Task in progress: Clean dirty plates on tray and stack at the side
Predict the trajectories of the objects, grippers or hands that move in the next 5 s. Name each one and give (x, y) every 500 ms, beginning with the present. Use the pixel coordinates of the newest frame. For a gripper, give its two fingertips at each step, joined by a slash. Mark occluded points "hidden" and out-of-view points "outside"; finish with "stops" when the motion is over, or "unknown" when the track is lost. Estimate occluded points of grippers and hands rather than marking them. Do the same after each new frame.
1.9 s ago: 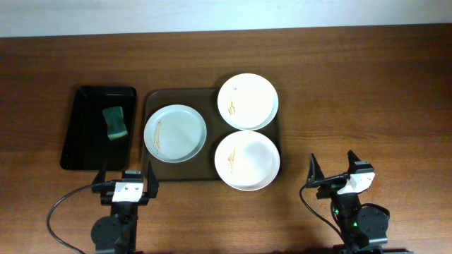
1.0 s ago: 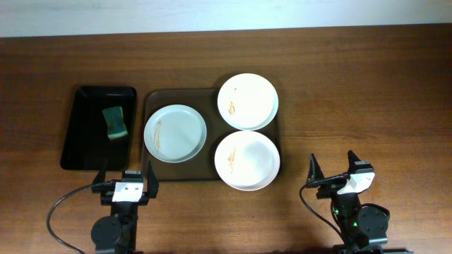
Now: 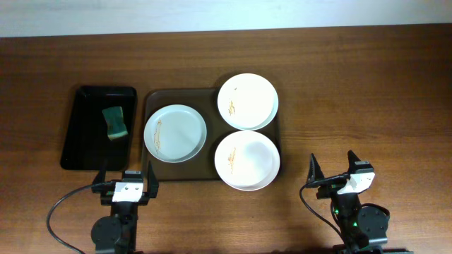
robot's left gripper: (108, 161)/(147, 162) (106, 158)/(146, 159) (99, 155)/(142, 154) (97, 144)/(139, 141) (97, 86)/(139, 86) (99, 68)/(141, 68) (110, 78)/(149, 77) (77, 100)/(114, 86) (78, 98)/(112, 85) (82, 101)/(115, 88) (98, 102)/(126, 93)
robot's right gripper: (313, 155)/(348, 152) (313, 155)/(348, 152) (319, 148)/(357, 144) (326, 145)/(366, 140) (326, 122)/(368, 118) (308, 90)/(346, 86) (247, 70)/(276, 68) (197, 111)/(219, 106) (200, 128)/(211, 125) (202, 128)/(207, 127) (203, 132)/(203, 132)

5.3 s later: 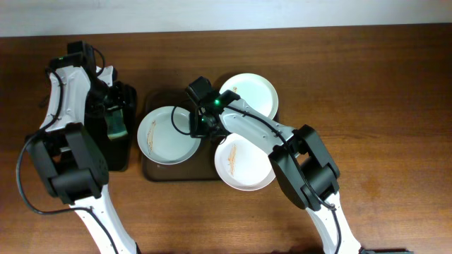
green and yellow sponge: (115, 123) (115, 123) (115, 121) (117, 122) (123, 118) (135, 106) (156, 111) (170, 125) (172, 124) (175, 109) (167, 116)
pale blue plate: (169, 135) (168, 135) (169, 136) (170, 136) (173, 133) (181, 131) (185, 134) (185, 132) (185, 124) (185, 121) (182, 126)
robot's left gripper: (115, 114)/(135, 107) (110, 117)/(124, 113) (115, 122)/(117, 121) (117, 120)/(117, 120) (118, 111)/(118, 111) (131, 107)/(131, 107) (170, 105)/(170, 105) (172, 136)/(172, 136) (175, 119)/(175, 119) (174, 107)/(174, 107) (169, 115)/(169, 115)
robot's right gripper: (199, 133)/(199, 133) (199, 133)/(199, 133) (200, 134)/(200, 134) (201, 134)/(201, 134) (200, 134)/(201, 134) (210, 129)/(210, 129) stops

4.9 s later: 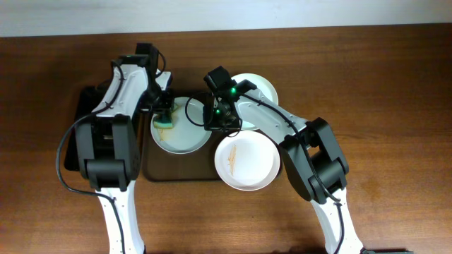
green and yellow sponge: (165, 115) (166, 119) (164, 123) (168, 125) (164, 125) (166, 130) (170, 122) (163, 114) (155, 105) (146, 90) (154, 111)
robot's left gripper: (167, 114)/(167, 114) (180, 123)/(180, 123) (172, 121)/(172, 121) (179, 131)/(179, 131) (168, 126)/(168, 126) (170, 121)/(170, 121) (175, 121)/(175, 121) (179, 114)/(179, 114) (157, 103)/(157, 103) (147, 82)/(147, 82) (155, 111)/(155, 111)

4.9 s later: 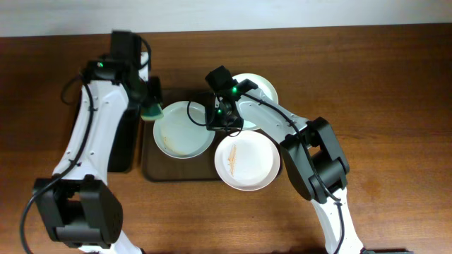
green and yellow sponge: (151, 106) (167, 131) (167, 114) (159, 108) (148, 100) (153, 108) (155, 111) (155, 109) (155, 109) stops
pale blue plate: (184, 130) (184, 130) (184, 129) (185, 131) (192, 125) (206, 103) (210, 81) (210, 75) (223, 79) (297, 82) (326, 113)
robot's left gripper: (151, 102)/(151, 102) (165, 128)/(165, 128) (167, 110)/(167, 110) (161, 103)/(161, 103) (136, 99)/(136, 99) (152, 109)/(152, 109) (153, 110)/(153, 110) (153, 108)/(153, 108) (153, 108)/(153, 108) (153, 107)/(153, 107) (153, 104)/(153, 104)
robot's right gripper: (213, 128)/(214, 128) (213, 128)/(214, 128) (213, 128)/(214, 128) (213, 128)/(213, 128) (221, 120)/(221, 120) (240, 107)/(241, 107) (239, 85)/(239, 85) (234, 74)/(234, 74) (224, 95)/(225, 95) (332, 92)/(332, 92) (357, 134)/(357, 134)

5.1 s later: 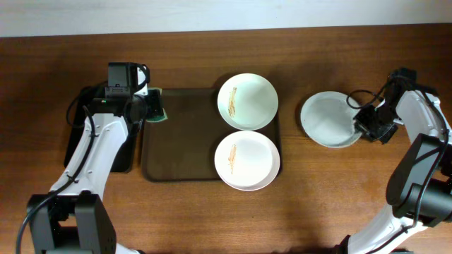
green and yellow sponge: (155, 105) (167, 109) (168, 107) (168, 106) (168, 105) (167, 103) (167, 103) (170, 111) (184, 118) (198, 126) (179, 140)
pale pink plate: (247, 160) (247, 160) (247, 160) (246, 160) (232, 154) (206, 140) (200, 149) (198, 141) (198, 140) (198, 139) (196, 145)
robot's left gripper: (153, 104)/(153, 104) (166, 108)/(166, 108) (166, 106)/(166, 106) (166, 105)/(166, 105) (165, 104)/(165, 104) (165, 102)/(165, 102) (165, 102)/(165, 102) (169, 109)/(169, 109) (181, 130)/(181, 130) (200, 124)/(200, 124) (183, 139)/(183, 139)
robot's right gripper: (356, 133)/(361, 137) (311, 122)/(324, 128) (280, 154)/(293, 157) (271, 165)/(278, 166) (274, 166)/(274, 166) (236, 142)/(236, 142) (224, 149)/(238, 152) (229, 145)/(229, 145) stops

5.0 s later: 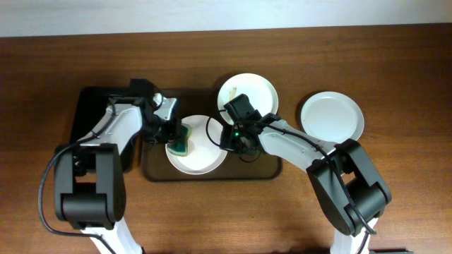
green and yellow sponge: (179, 140) (189, 147) (183, 119) (192, 127) (179, 113) (168, 96) (165, 92) stops
pale pink plate: (196, 145) (194, 145) (197, 133) (196, 138) (205, 136) (221, 132) (237, 115) (241, 113) (295, 110) (332, 109) (332, 117)
robot's left gripper: (183, 139)/(183, 139) (190, 147)/(190, 147) (183, 117)/(183, 117) (201, 130)/(201, 130) (171, 95)/(171, 95) (164, 85)/(164, 85) (165, 90)/(165, 90) stops
robot's right gripper: (227, 145)/(228, 145) (226, 146)/(226, 146) (226, 144)/(226, 144) (227, 144)/(227, 144) (226, 145)/(226, 145) (251, 125)/(251, 125) (258, 110)/(258, 110) (255, 112)/(255, 112) (342, 99)/(342, 99) (345, 111)/(368, 128) (273, 105)/(285, 111)

